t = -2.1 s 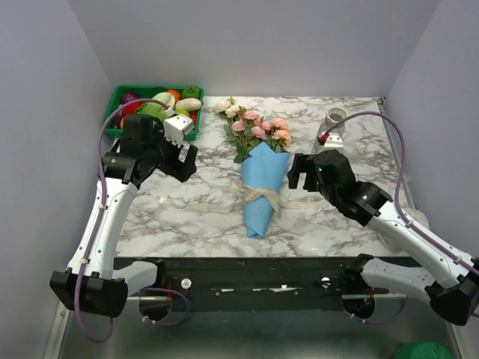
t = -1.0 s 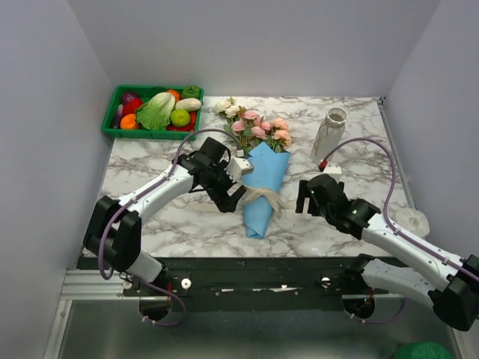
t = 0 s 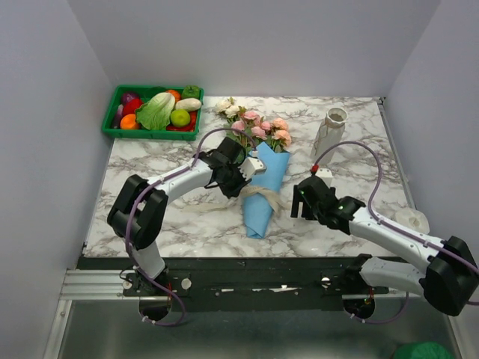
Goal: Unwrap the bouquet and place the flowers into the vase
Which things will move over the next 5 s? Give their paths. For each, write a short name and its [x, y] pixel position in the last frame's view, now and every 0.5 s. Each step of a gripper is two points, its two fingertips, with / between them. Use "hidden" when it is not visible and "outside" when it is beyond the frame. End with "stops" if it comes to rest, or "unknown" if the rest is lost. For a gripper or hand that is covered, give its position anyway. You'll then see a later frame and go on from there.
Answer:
cream ribbon: [255, 197] [253, 195] [251, 193] [250, 191] [244, 189] [229, 192] [236, 194] [245, 193] stops
robot's left gripper: [237, 195]/[237, 195] [221, 183]/[221, 183] [220, 183]/[220, 183] [219, 180]/[219, 180] [200, 164]/[200, 164] [125, 165]/[127, 165] [178, 150]/[196, 166] [210, 162]/[223, 174] [192, 170]/[208, 182] [182, 173]/[198, 184] [182, 177]/[198, 187]
robot's right gripper: [294, 209]/[316, 210] [285, 211]/[306, 210] [276, 204]/[296, 202] [282, 200]/[283, 200] [298, 185]/[298, 185] [354, 171]/[355, 172] [344, 164]/[369, 176] [274, 204]/[298, 192] [244, 232]/[260, 213] [246, 229]/[261, 211] [248, 221]/[262, 208]

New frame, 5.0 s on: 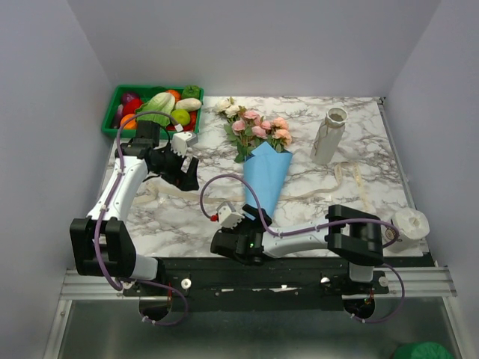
blue wrapping paper: [265, 186] [266, 182] [262, 181] [261, 183] [261, 183] [261, 183] [262, 183] [266, 183] [249, 171] [250, 180] [251, 189]
robot's left gripper: [182, 176]/[198, 187] [182, 174]/[199, 185] [182, 174]/[199, 184] [185, 174]/[202, 185] [185, 173]/[202, 184] [185, 174]/[201, 185] [185, 174]/[201, 185] [183, 174]/[200, 185] [183, 171]/[200, 182] [197, 171]/[213, 183] [216, 155]/[231, 166]
robot's right gripper: [248, 221]/[262, 209] [251, 209]/[262, 202] [265, 205]/[290, 205] [258, 224]/[282, 212] [247, 232]/[262, 212] [248, 222]/[261, 203] [250, 210]/[262, 192] [245, 196]/[256, 185] [263, 172]/[290, 168] [269, 195]/[298, 200] [316, 172]/[339, 185]

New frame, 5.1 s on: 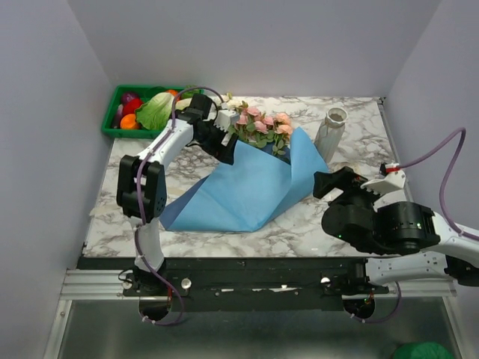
blue wrapping paper: [251, 191] [251, 191] [251, 191] [251, 191] [258, 191] [261, 193] [265, 197] [265, 216] [264, 235] stops
robot's left gripper: [218, 153]/[233, 163] [224, 152]/[238, 159] [226, 152]/[239, 159] [230, 157]/[234, 159] [232, 156]/[232, 156] [236, 157]/[236, 157] [247, 213]/[247, 213] [240, 221]/[233, 250] [216, 170]/[225, 200] [203, 183]/[218, 199] [196, 180]/[212, 194]
robot's right gripper: [319, 172]/[344, 183] [335, 159]/[362, 165] [339, 154]/[365, 160] [340, 152]/[365, 157] [338, 151]/[364, 156] [324, 149]/[350, 153] [297, 143]/[321, 145] [274, 174]/[292, 171] [267, 183]/[287, 180] [267, 163]/[284, 164] [266, 159]/[280, 161]

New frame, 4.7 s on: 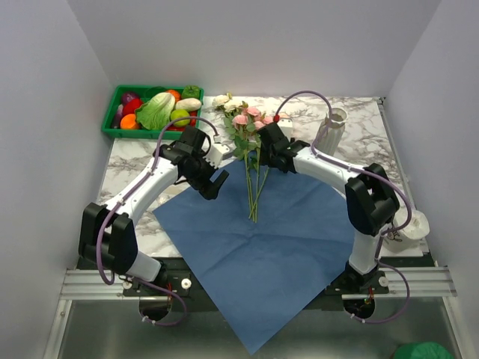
peach rose stem: [275, 152] [275, 152] [275, 152] [274, 135] [307, 61] [391, 36] [386, 43] [376, 56] [355, 91] stops
robot's left gripper: [200, 182]/[216, 196] [196, 181]/[212, 195] [194, 180]/[211, 193] [195, 175]/[211, 189] [194, 176]/[211, 189] [193, 176]/[210, 190] [192, 176]/[209, 189] stops
robot's right gripper: [266, 160]/[282, 161] [265, 158]/[278, 160] [269, 160]/[273, 161] [275, 142]/[275, 142] [309, 71]/[309, 71] [384, 34]/[384, 34] [382, 37]/[382, 37] [369, 57]/[369, 57] [340, 78]/[367, 86] [288, 116]/[312, 116] [257, 156]/[274, 153]

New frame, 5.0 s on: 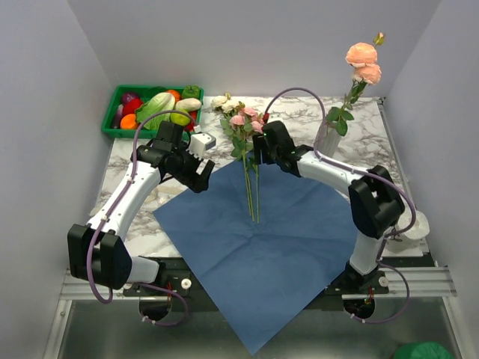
pink rose stem: [258, 153] [258, 153] [257, 152] [262, 116] [309, 56] [355, 36] [359, 47] [353, 60] [347, 76] [342, 86] [342, 86]
robot's right gripper: [257, 156]/[274, 153] [252, 167]/[266, 164] [255, 165]/[258, 165] [261, 142]/[261, 142] [307, 45]/[307, 45] [354, 42]/[354, 42] [360, 46]/[360, 46] [340, 77]/[348, 78] [309, 91]/[337, 91] [249, 134]/[266, 129] [239, 154]/[248, 151]

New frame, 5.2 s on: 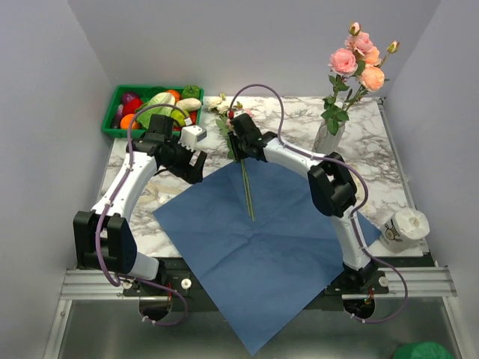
pink rose stem: [241, 147] [239, 148] [244, 143] [265, 116] [310, 77] [372, 47] [374, 54] [364, 76] [355, 96] stops
robot's left gripper: [184, 168]/[202, 179] [182, 167]/[199, 178] [182, 168]/[199, 179] [182, 169]/[200, 180] [182, 169]/[200, 180] [183, 166]/[200, 177] [184, 163]/[201, 174] [184, 163]/[201, 174] [184, 163]/[201, 173] [186, 162]/[203, 172] [177, 154]/[195, 162]
robot's right gripper: [236, 155]/[244, 152] [240, 158]/[240, 158] [244, 146]/[244, 146] [272, 153]/[272, 153] [328, 31]/[328, 31] [379, 37]/[379, 37] [378, 44]/[378, 44] [351, 77]/[362, 79] [319, 95]/[344, 96] [267, 141]/[291, 135] [237, 157]/[255, 149]

